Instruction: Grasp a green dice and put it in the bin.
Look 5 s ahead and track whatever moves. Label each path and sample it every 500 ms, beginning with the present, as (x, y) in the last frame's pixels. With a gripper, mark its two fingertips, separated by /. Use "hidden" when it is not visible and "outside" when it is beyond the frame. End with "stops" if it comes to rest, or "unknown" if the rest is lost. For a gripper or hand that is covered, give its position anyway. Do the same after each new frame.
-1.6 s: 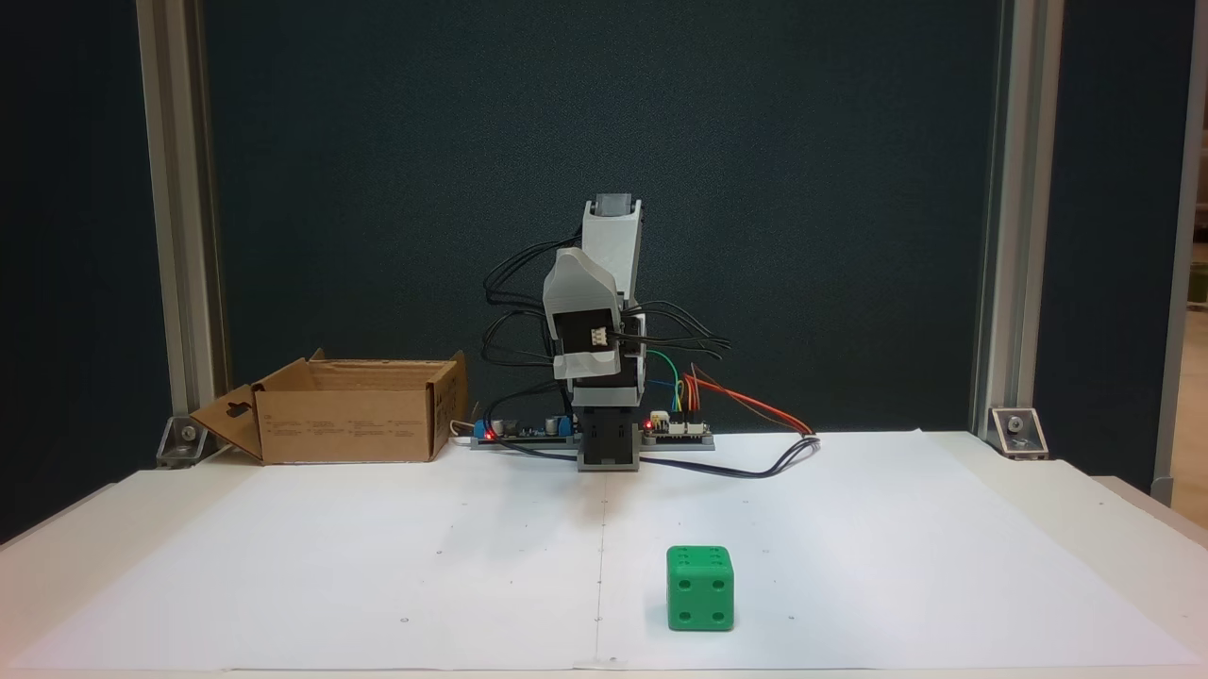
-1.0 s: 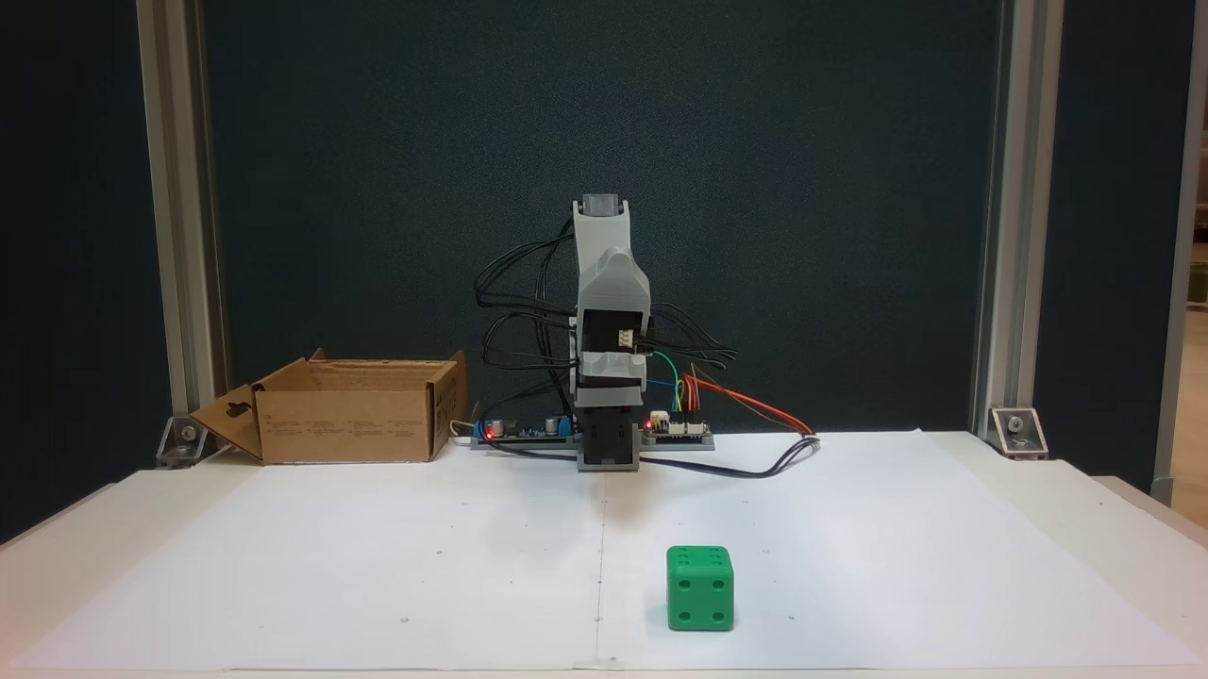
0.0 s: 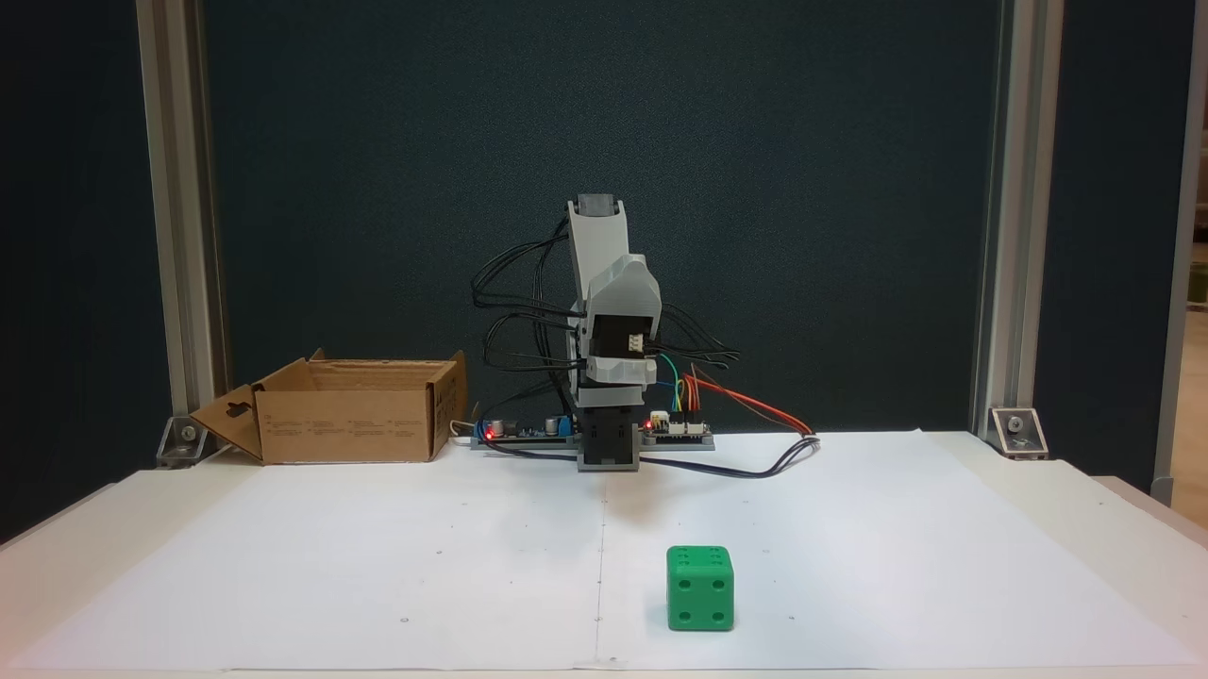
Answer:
gripper: (644, 273)/(643, 352) (637, 264)/(633, 350) (675, 207)/(671, 289) (704, 282)/(700, 316) (725, 337)/(718, 350) (729, 420)/(724, 415) (730, 488)/(724, 466) (724, 563)/(720, 521) (708, 568)/(708, 525) (704, 613)/(705, 560) (714, 650)/(714, 599)

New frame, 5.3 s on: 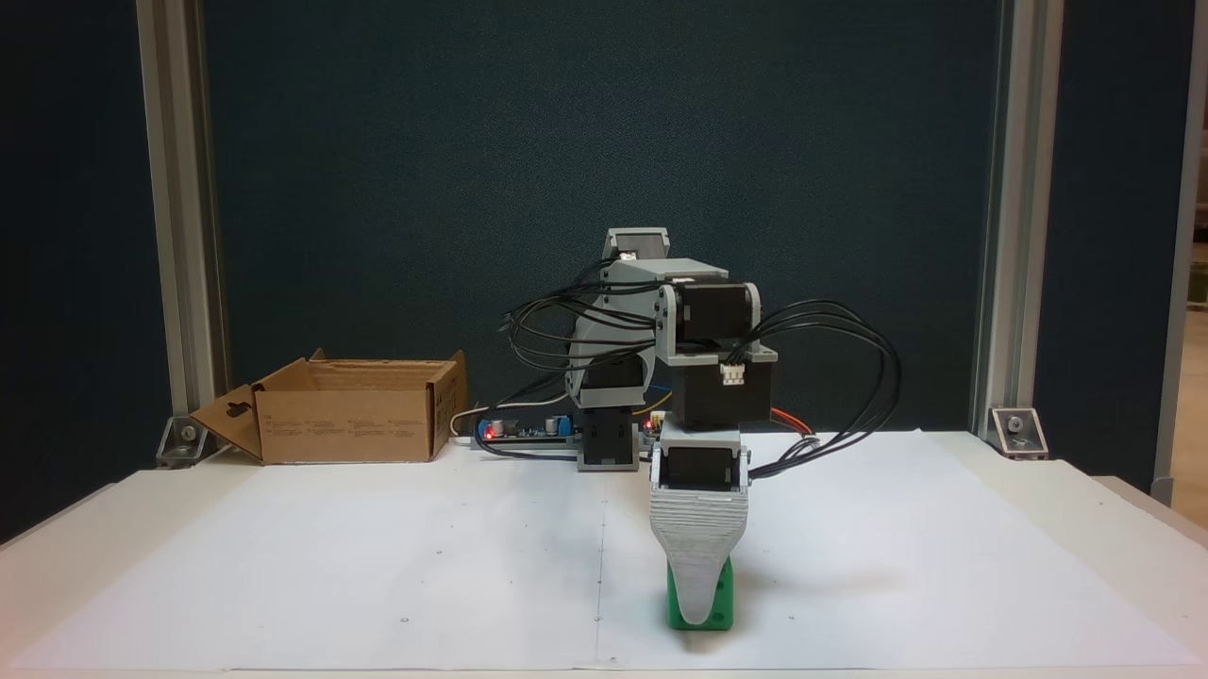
green dice: (700, 588) (700, 588) (700, 588) (700, 588) (700, 588) (691, 566) (697, 353) (502, 309) (374, 309) (359, 349) hidden
gripper: (715, 656)/(715, 604) (714, 658)/(715, 608) (714, 671)/(715, 621) (716, 671)/(717, 633) (702, 674)/(705, 636) (695, 635)/(698, 611) (704, 408)/(707, 407) (415, 305)/(445, 320) (313, 305)/(345, 315) (323, 368)/(357, 372) (250, 243)/(302, 274)

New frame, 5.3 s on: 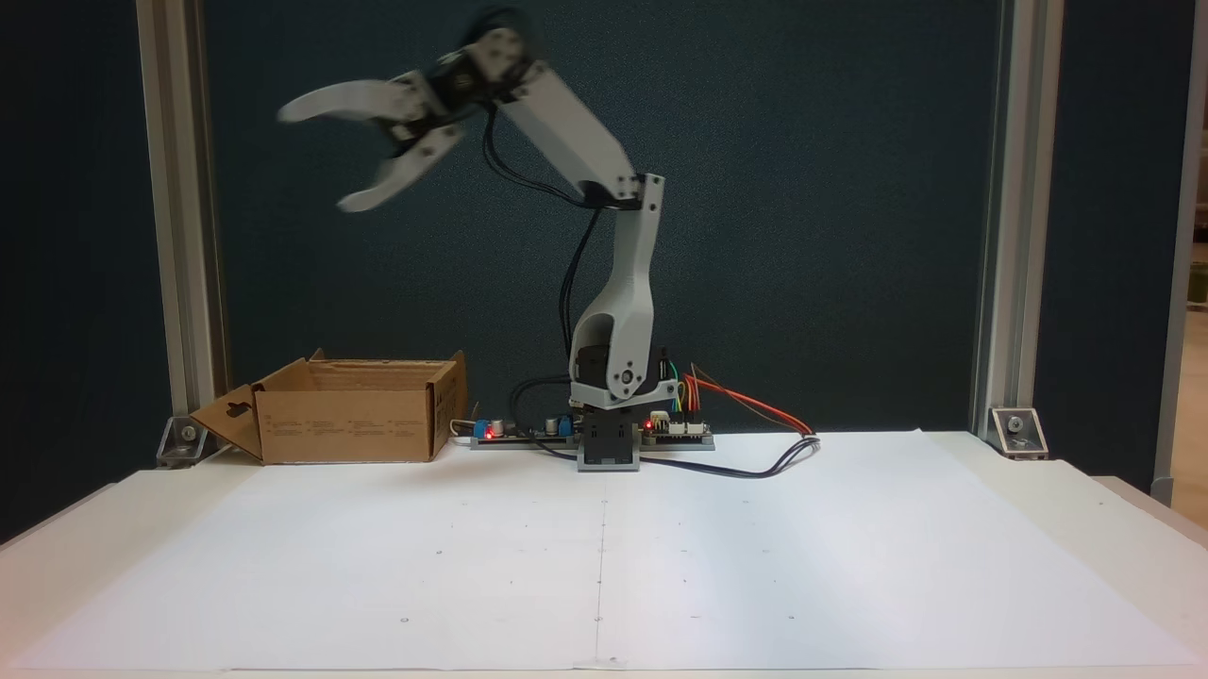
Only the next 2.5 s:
gripper: (267, 103)/(322, 176) (640, 300)/(636, 352) (595, 349)/(601, 413) (594, 339)/(599, 415) (597, 288)/(600, 367) (598, 230)/(600, 305)

